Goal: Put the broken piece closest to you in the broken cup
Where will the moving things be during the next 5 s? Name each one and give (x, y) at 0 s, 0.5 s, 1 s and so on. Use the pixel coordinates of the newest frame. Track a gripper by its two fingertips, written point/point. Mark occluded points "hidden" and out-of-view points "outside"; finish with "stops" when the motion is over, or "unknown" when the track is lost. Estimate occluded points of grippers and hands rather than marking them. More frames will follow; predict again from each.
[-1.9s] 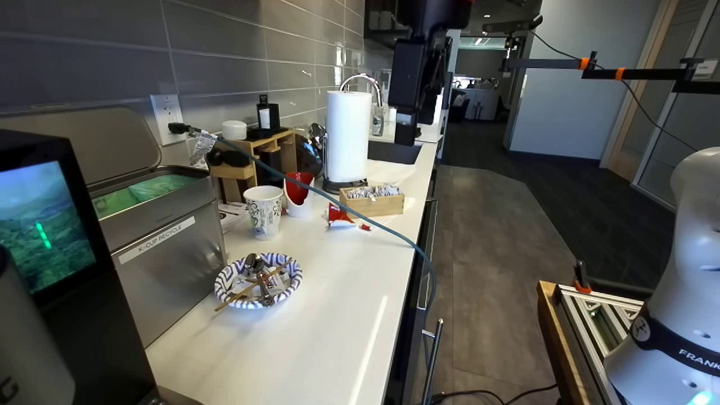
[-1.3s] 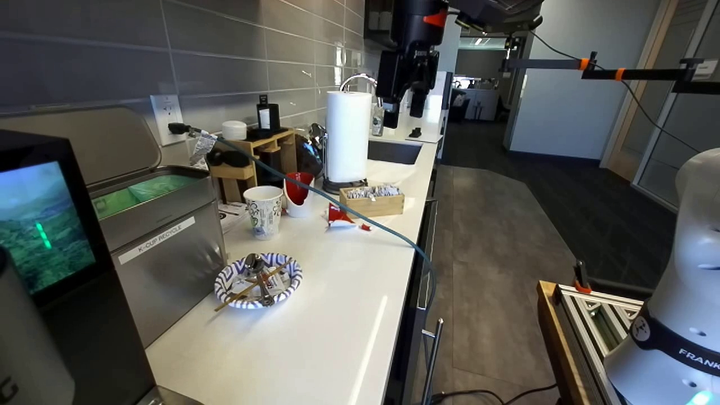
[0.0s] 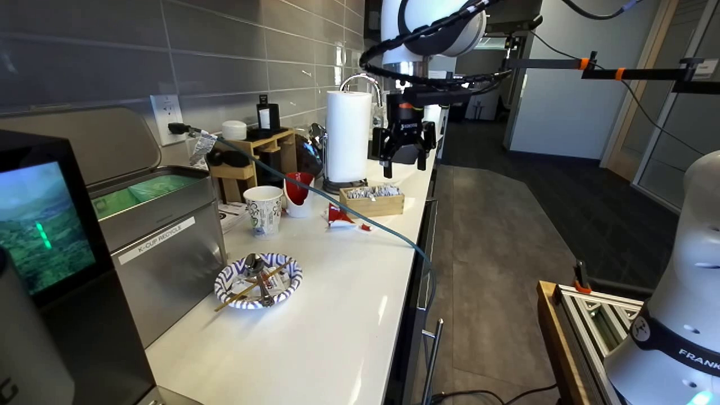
gripper: (421, 170)/(390, 177) (412, 186)/(381, 184) (408, 199)/(379, 194) (404, 200)/(376, 194) (392, 204)/(363, 199) (391, 210)/(363, 208) (392, 219)/(364, 225) (383, 219)/(356, 228) (383, 219)/(356, 227) (376, 218)/(351, 227) (368, 221)/(353, 226)

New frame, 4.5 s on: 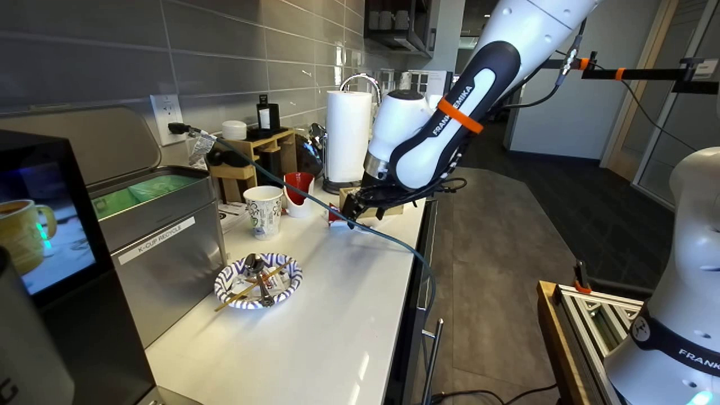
small red and white ceramic shard: (366, 227) (363, 226) (362, 226) (362, 226) (362, 226) (362, 226) (362, 226) (362, 226) (361, 222) (350, 214) (336, 246)
gripper: (377, 218)/(351, 227) (369, 221)/(353, 227) (375, 214)/(354, 222) (371, 217)/(355, 223) (371, 213)/(356, 218) (370, 215)/(357, 220) (369, 218)/(357, 223) (368, 223)/(359, 226) (364, 222)/(360, 223) (354, 203)/(350, 204) (325, 194)/(320, 194)

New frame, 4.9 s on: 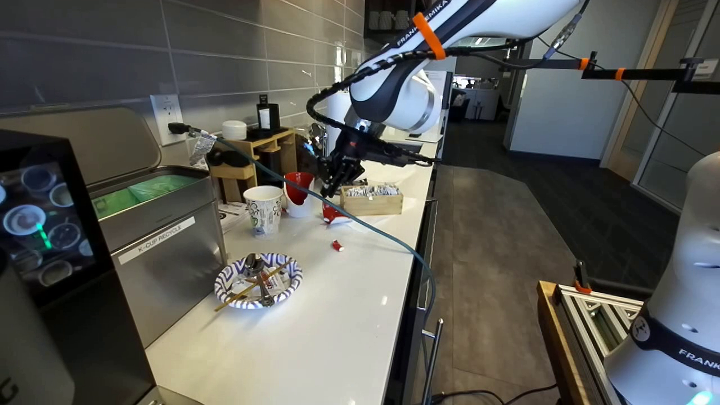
gripper: (329, 196)/(324, 196) (329, 194)/(324, 194) (356, 205)/(350, 206) (371, 210)/(353, 217) (385, 197)/(363, 202) (393, 192)/(375, 194) (386, 190)/(368, 192) (377, 184)/(356, 188) (375, 208)/(356, 231) (378, 224)/(359, 255) (370, 231)/(350, 261)

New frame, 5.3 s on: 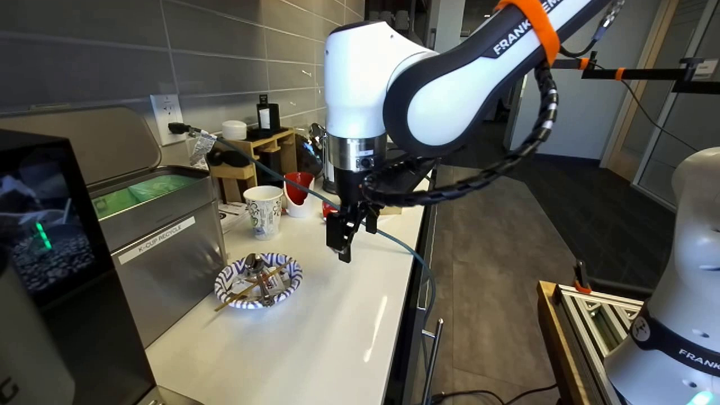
small red and white ceramic shard: (336, 246) (336, 246) (336, 246) (336, 246) (336, 246) (336, 246) (336, 246) (336, 247) (336, 242) (336, 222) (336, 190)
gripper: (369, 232)/(346, 259) (355, 231)/(326, 249) (351, 235)/(321, 250) (348, 239)/(317, 249) (351, 232)/(321, 243) (352, 233)/(323, 246) (355, 239)/(327, 250) (346, 248)/(332, 253) (339, 248)/(333, 251) (348, 226)/(342, 228) (355, 188)/(349, 190)

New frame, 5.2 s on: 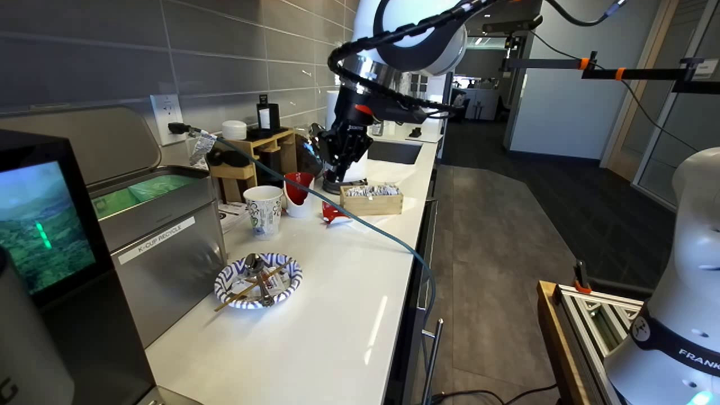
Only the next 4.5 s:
small red and white ceramic shard: (336, 177) (314, 170) (313, 170) (306, 172) (302, 175) (298, 178) hidden hidden hidden hidden
gripper: (337, 180)/(331, 181) (318, 170)/(311, 171) (318, 167)/(311, 168) (313, 167)/(306, 167) (303, 175)/(296, 175) (303, 180)/(296, 181) (304, 179)/(286, 179) (313, 163)/(282, 164) (327, 144)/(300, 146) (348, 133)/(325, 129)

